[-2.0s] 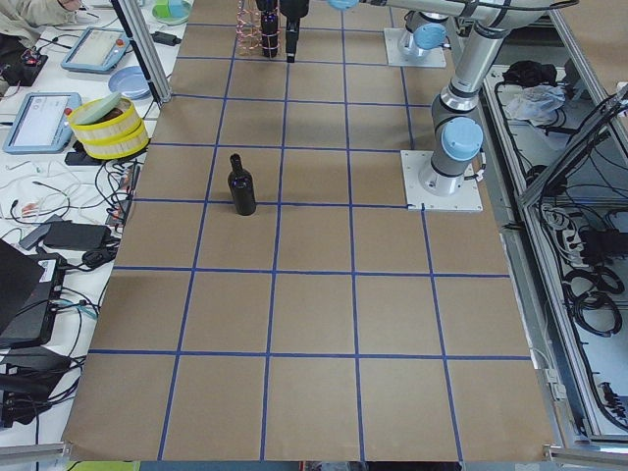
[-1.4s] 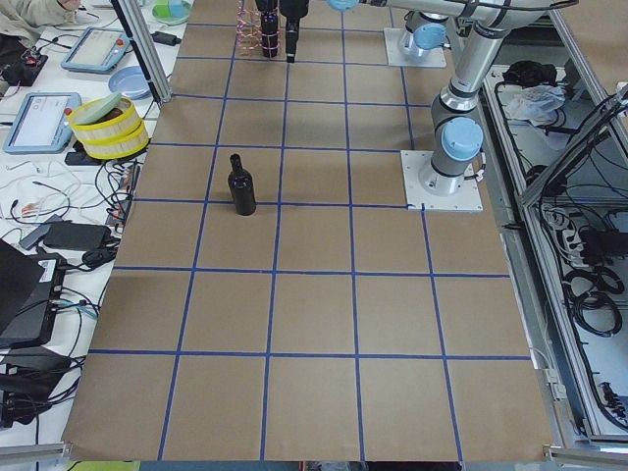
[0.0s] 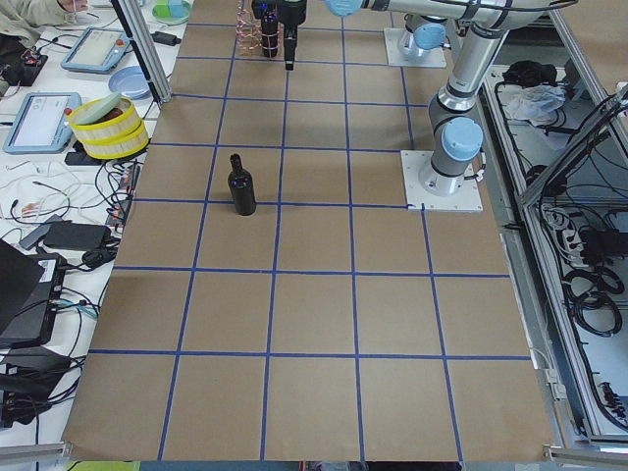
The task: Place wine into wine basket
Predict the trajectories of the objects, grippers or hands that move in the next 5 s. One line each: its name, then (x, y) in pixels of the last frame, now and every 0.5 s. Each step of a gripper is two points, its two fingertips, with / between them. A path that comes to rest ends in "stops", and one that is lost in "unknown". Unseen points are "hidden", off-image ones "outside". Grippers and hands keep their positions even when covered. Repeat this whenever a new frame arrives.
dark wine bottle: (241, 188) (241, 188) (241, 188) (241, 188) (241, 188) (241, 188) (241, 188) (242, 187) (242, 182) (260, 153) (281, 118)
robot's left gripper: (289, 70)/(290, 50) (274, 108)/(273, 85) (255, 146)/(254, 122) (242, 168)/(241, 144) (239, 177)/(238, 152) (238, 180)/(237, 156) (239, 179)/(236, 158) (240, 176)/(239, 163) (241, 172)/(240, 163) (251, 136)/(251, 128) (289, 90)/(289, 83)

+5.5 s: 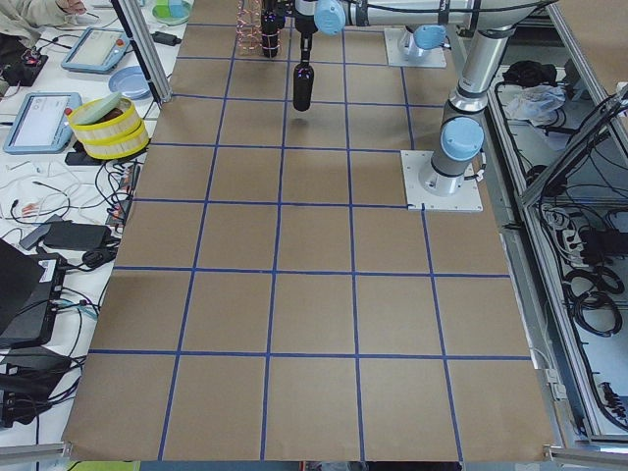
dark wine bottle: (303, 82) (310, 80) (315, 78) (317, 81) stops
robot's left gripper: (305, 66)/(306, 60) (313, 65)/(313, 58) (317, 63)/(317, 57) (318, 66)/(318, 59) (318, 68)/(319, 62) (317, 73)/(317, 66) (314, 71)/(315, 61) (297, 52)/(296, 38) (275, 60)/(272, 40) (288, 73)/(285, 51) (298, 74)/(295, 52)
robot's right gripper: outside outside outside outside outside outside outside outside outside (303, 14)/outside (305, 45)/(307, 29)

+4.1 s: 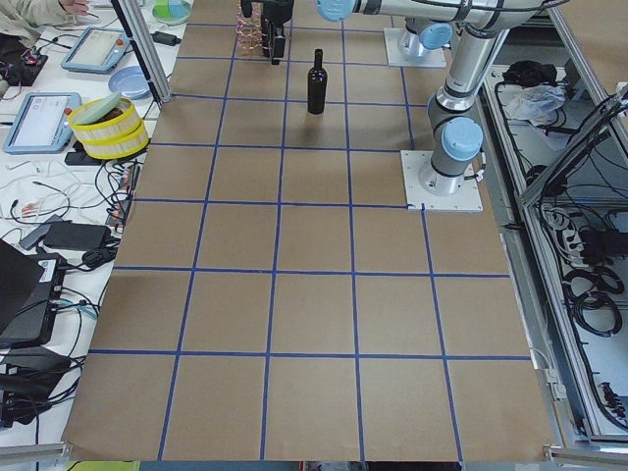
dark wine bottle: (317, 85) (317, 85) (317, 85) (317, 85) (317, 85) (317, 85) (311, 74) (304, 55) (298, 17) hidden hidden
robot's left gripper: (275, 64)/(272, 43) (291, 74)/(287, 52) (298, 73)/(296, 51) (304, 70)/(302, 48) (311, 75)/(309, 54) stops
robot's right gripper: outside (303, 19)/(305, 5) (306, 50)/(308, 33) (315, 66)/(316, 49) (316, 70)/(318, 54) (317, 67)/(317, 57) (316, 63)/(316, 57) (304, 27)/(305, 22) outside outside outside

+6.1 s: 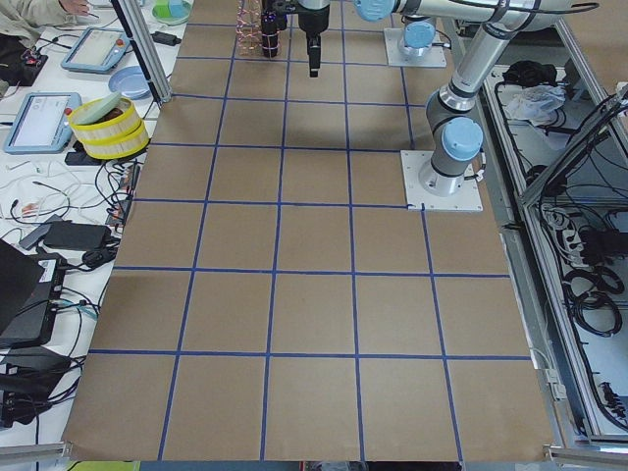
dark wine bottle: (268, 5) (268, 10) (269, 16) (269, 21) stops
robot's left gripper: (314, 77)/(312, 56) (314, 77)/(312, 56) (313, 76)/(311, 56) (314, 77)/(312, 56) (314, 77)/(312, 56) (314, 77)/(312, 56) (314, 77)/(312, 56) (314, 76)/(312, 56) (314, 74)/(313, 53) (306, 69)/(306, 49) (288, 63)/(289, 43)

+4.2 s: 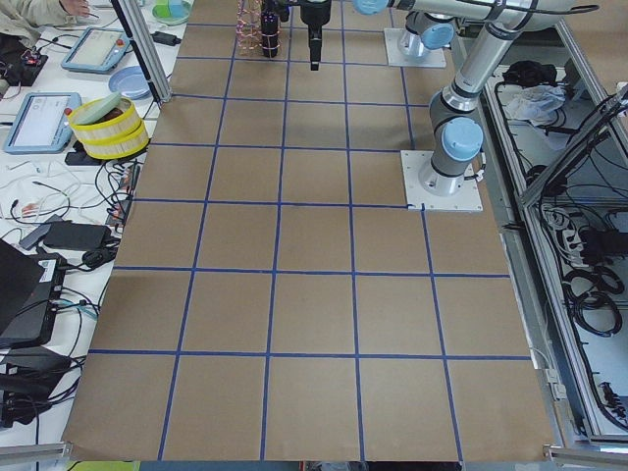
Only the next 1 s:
robot's left gripper: (314, 71)/(313, 51) (297, 66)/(297, 47) (285, 61)/(286, 41)

